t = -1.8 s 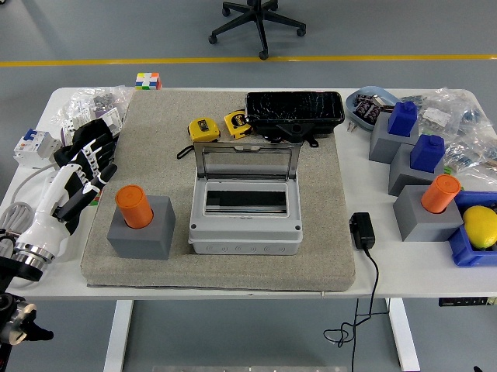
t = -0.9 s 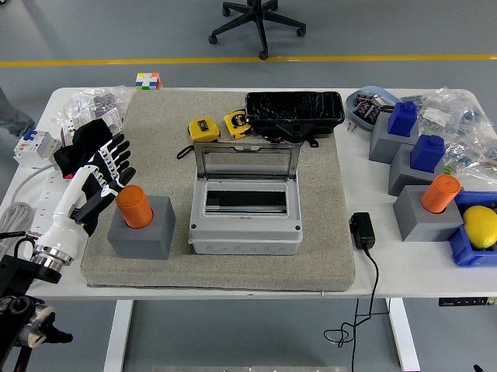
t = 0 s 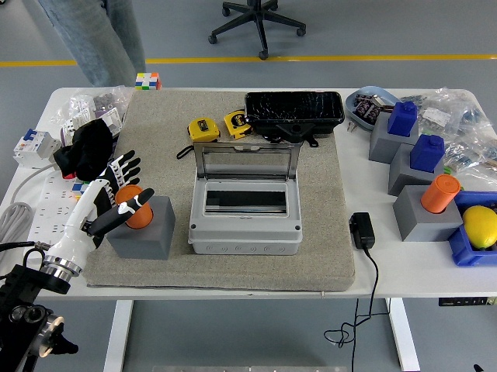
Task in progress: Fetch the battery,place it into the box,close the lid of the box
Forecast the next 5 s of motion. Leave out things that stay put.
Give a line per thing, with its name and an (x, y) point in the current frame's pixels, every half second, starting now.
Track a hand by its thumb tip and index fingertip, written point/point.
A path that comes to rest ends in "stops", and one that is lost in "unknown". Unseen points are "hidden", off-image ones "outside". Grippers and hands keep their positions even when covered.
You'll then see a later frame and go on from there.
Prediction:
left robot hand: (151, 191)/(133, 153) (160, 200)/(138, 155) (165, 204)/(142, 159) (168, 207)/(147, 165) (169, 208)/(152, 175) (169, 209)/(152, 180) (171, 209)/(155, 181) (172, 210)/(156, 183) (173, 211)/(156, 190) (174, 211)/(154, 206) (175, 212)/(154, 210)

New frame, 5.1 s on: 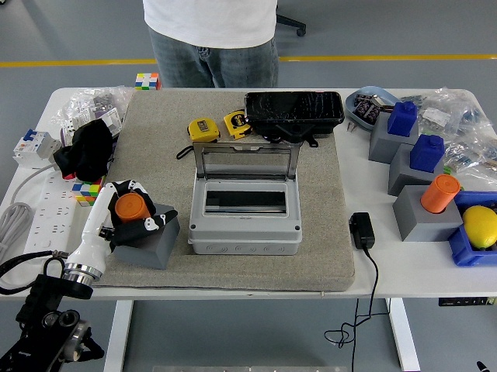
orange cylindrical battery: (134, 214) (133, 213) (130, 208) (115, 190) (126, 161) (165, 174) (215, 203) (244, 208) (260, 202) (261, 189) (256, 184)
left robot hand: (175, 212)/(155, 210) (174, 207)/(152, 207) (172, 197)/(148, 199) (160, 179)/(135, 180) (174, 168)/(153, 156) (210, 198)/(194, 175) (257, 234)/(241, 208) (286, 240)/(268, 216) (303, 230)/(284, 210) (304, 214)/(285, 197) (299, 208)/(280, 191)
right robot hand: (478, 363)/(489, 370) (478, 362)/(489, 370) (478, 362)/(489, 370) (480, 362)/(491, 370) (485, 359)/(494, 370) (492, 357)/(495, 370) outside outside outside (493, 353)/(495, 368) (492, 353)/(495, 368)
human hand on the left: outside outside (194, 17)/(189, 25) (174, 23)/(173, 29) (166, 35)/(167, 42) (164, 46)/(166, 53) (163, 50)/(166, 57) stops
human hand on the right: outside outside (231, 30)/(232, 40) (236, 113)/(233, 133) (236, 136)/(236, 164) stops

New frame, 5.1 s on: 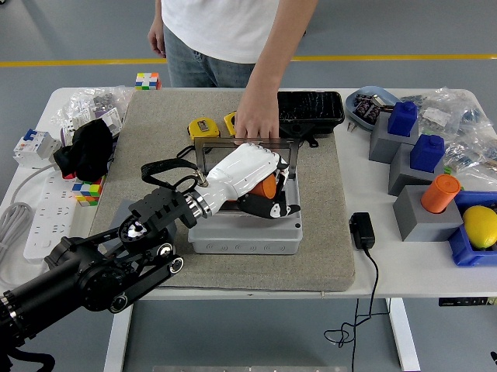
left robot hand: (298, 208)/(280, 191) (298, 205)/(278, 188) (298, 213)/(278, 195) (299, 216)/(277, 197) (300, 217)/(277, 196) (301, 218)/(278, 196) (302, 217)/(284, 186) (303, 212)/(301, 166) (307, 199)/(312, 141) (299, 161)/(294, 123) (261, 137)/(248, 96)

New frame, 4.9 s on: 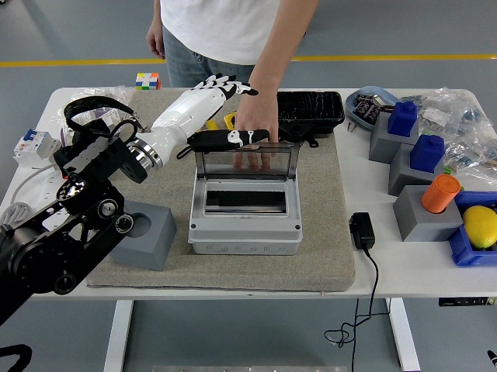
tinted transparent box lid: (247, 160) (247, 160) (247, 162) (247, 164) (247, 167) (246, 175) (247, 191) (247, 199) stops
left robot hand: (267, 134)/(256, 93) (238, 146)/(214, 108) (252, 160)/(235, 133) (261, 167)/(247, 144) (260, 175)/(248, 151) (259, 188)/(250, 165) (256, 219)/(251, 200) (258, 205)/(257, 184) (242, 132)/(246, 106) (152, 44)/(171, 22) (70, 35)/(105, 23)
human hand on the left: (161, 53)/(164, 60) (161, 53)/(164, 60) (161, 53)/(164, 60) (161, 53)/(164, 60) (161, 53)/(164, 60) (161, 53)/(164, 60) (161, 52)/(164, 59) (150, 42)/(152, 48) outside outside outside
human hand on the right: (237, 137)/(238, 168) (236, 137)/(238, 168) (236, 137)/(238, 168) (236, 137)/(238, 168) (236, 137)/(237, 168) (234, 137)/(233, 170) (231, 134)/(228, 172) (227, 131)/(229, 166) (93, 68)/(102, 86) outside outside

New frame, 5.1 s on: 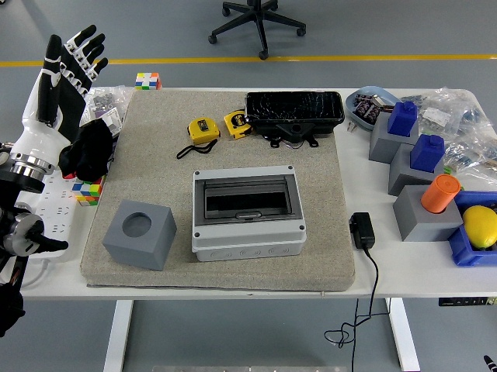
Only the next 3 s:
left robot hand: (56, 36)/(94, 28) (40, 49)/(60, 40) (27, 51)/(47, 42) (21, 50)/(43, 41) (19, 47)/(43, 39) stops

